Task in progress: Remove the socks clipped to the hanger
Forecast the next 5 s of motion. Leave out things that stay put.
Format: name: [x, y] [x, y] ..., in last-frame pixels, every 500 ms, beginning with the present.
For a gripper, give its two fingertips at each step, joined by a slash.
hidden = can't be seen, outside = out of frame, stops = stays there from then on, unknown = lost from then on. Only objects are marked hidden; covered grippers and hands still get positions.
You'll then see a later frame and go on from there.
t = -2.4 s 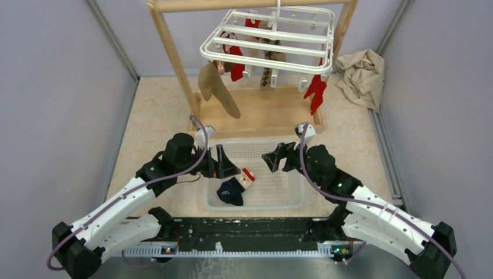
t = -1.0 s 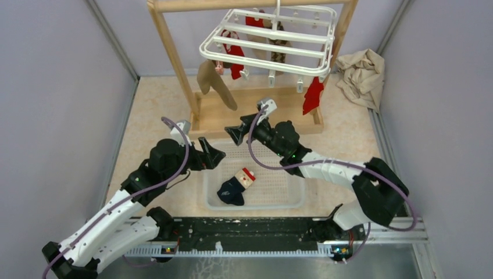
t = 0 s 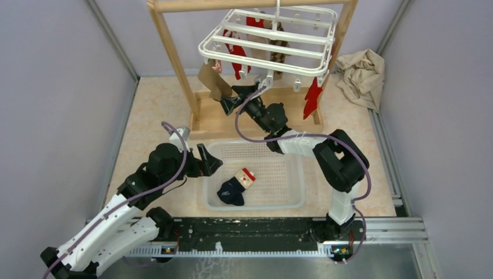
brown sock: [215, 82] [213, 82] [214, 84] [214, 85] [215, 85] [215, 85] [217, 88] [222, 93] [231, 96] [241, 99] [236, 97]
red sock: [313, 96] [313, 95] [315, 95] [314, 95] [314, 94] [315, 94] [314, 95] [314, 93] [317, 88] [315, 75] [319, 80]
robot's left gripper: [204, 161]/[221, 161] [204, 162]/[222, 162] [205, 162]/[222, 163] [208, 161]/[224, 163] [209, 162]/[225, 163] [209, 162]/[225, 164] [208, 162]/[224, 164] [210, 155]/[227, 158] [212, 136]/[229, 141] [210, 123]/[228, 129] [209, 107]/[229, 112]
robot's right gripper: [217, 95]/[231, 86] [218, 95]/[219, 94] [226, 105]/[226, 105] [225, 111]/[232, 103] [232, 107]/[246, 98] [222, 104]/[232, 94] [225, 94]/[225, 94] [234, 108]/[234, 108] [246, 113]/[246, 113] [261, 112]/[261, 112] [257, 112]/[257, 112]

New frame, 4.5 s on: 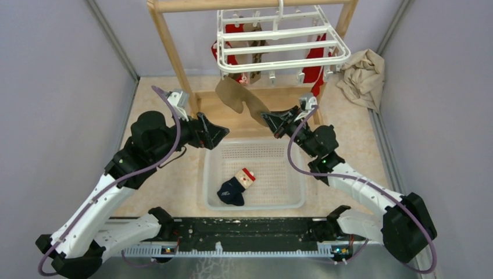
brown sock: [241, 99] [236, 97] [230, 94] [227, 89] [227, 89] [227, 90] [228, 91] [230, 92] stops
red sock: [315, 75] [319, 80] [322, 84] [319, 88] [315, 90] [316, 90] [317, 86] stops
robot's left gripper: [210, 124]/[228, 129] [209, 108]/[230, 112] [197, 99]/[220, 104] [191, 75]/[218, 85] [195, 67]/[222, 78] [194, 61]/[221, 70] [197, 59]/[223, 69] [206, 57]/[230, 65] [203, 52]/[226, 59] [208, 52]/[230, 58] [207, 46]/[228, 52]

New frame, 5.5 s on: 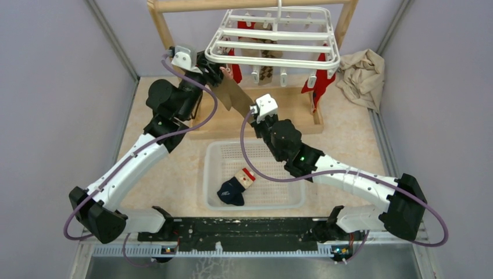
robot's left gripper: [213, 47]/[225, 51] [220, 49]/[224, 50] [220, 48]/[236, 56] [217, 46]/[241, 59] [216, 57]/[239, 72] [205, 68]/[228, 83] [214, 68]/[231, 77] [210, 63]/[226, 69] [221, 63]/[227, 66] [215, 59]/[224, 63] [203, 58]/[212, 60]

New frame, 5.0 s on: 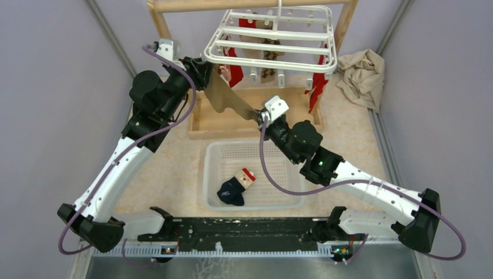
brown sock: [226, 96] [222, 94] [220, 94] [220, 93] [220, 94] [221, 94] [231, 114] [240, 135] [248, 156] [246, 169] [243, 172]
robot's left gripper: [202, 58]/[212, 59] [195, 60]/[210, 61] [191, 56]/[208, 58] [203, 54]/[222, 57] [203, 52]/[227, 55] [205, 49]/[223, 51] [214, 50]/[214, 50] [213, 52]/[213, 52] [204, 61]/[221, 64] [197, 79]/[223, 83] [198, 101]/[222, 106]
robot's right gripper: [253, 110]/[253, 110] [247, 110]/[247, 110] [244, 113]/[245, 112] [243, 113]/[243, 113] [241, 114]/[242, 114] [242, 114]/[242, 114] [242, 114]/[242, 114] [246, 119]/[247, 118] [255, 143]/[255, 143] [254, 161]/[255, 160] [247, 174]/[265, 162]

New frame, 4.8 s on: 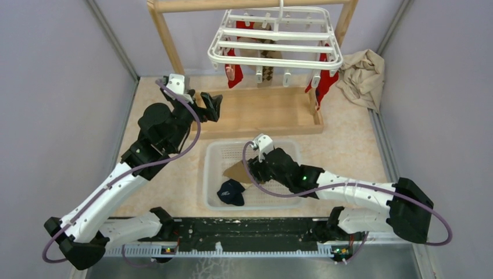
red sock: [322, 85] [321, 85] [321, 86] [319, 86] [318, 85] [319, 82] [317, 84] [315, 87] [302, 98] [278, 108] [256, 113]
white clip hanger: [276, 41] [276, 40] [276, 40] [276, 40] [277, 40] [277, 40] [277, 40] [276, 41] [270, 43] [264, 42] [263, 42]
robot's left gripper: [196, 90]/[221, 95] [203, 116]/[225, 121] [212, 136]/[232, 141] [216, 147]/[234, 152] [216, 148]/[234, 153] [217, 150]/[235, 156] [218, 151]/[236, 157] [220, 151]/[238, 157] [235, 149]/[253, 158] [245, 142]/[264, 153] [231, 133]/[252, 142]
robot's right gripper: [249, 170]/[261, 161] [254, 178]/[273, 166] [280, 152]/[301, 152] [295, 131]/[317, 134] [306, 108]/[323, 111] [304, 99]/[320, 102] [314, 93]/[315, 93] [307, 101]/[308, 101] [287, 116]/[287, 116] [266, 125]/[266, 125] [240, 122]/[241, 121]

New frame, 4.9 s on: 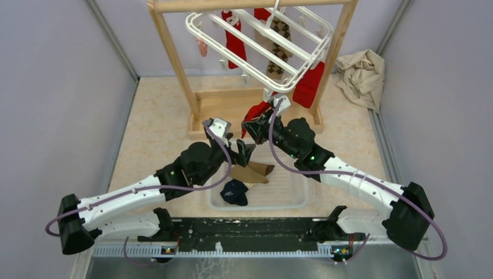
red sock: [257, 113] [275, 104] [321, 86] [312, 85] [319, 82] [318, 87] [315, 88] [312, 89] [313, 87] [311, 83] [313, 80]
white clip hanger: [263, 42] [264, 42] [268, 44] [276, 41] [279, 41] [276, 42] [273, 43] [270, 44] [271, 42] [276, 41] [280, 40]
robot's left gripper: [234, 134]/[255, 144] [227, 131]/[248, 139] [233, 132]/[244, 136] [228, 132]/[246, 140] stops
robot's right gripper: [242, 123]/[242, 122] [236, 125]/[236, 124] [252, 131]/[264, 126] [291, 115]/[305, 115] [325, 101]/[336, 105] [327, 96]/[332, 98] [313, 85]/[317, 83] [309, 84]/[310, 84] [311, 86]/[324, 86] [314, 80]/[324, 81] [313, 82]/[313, 82]

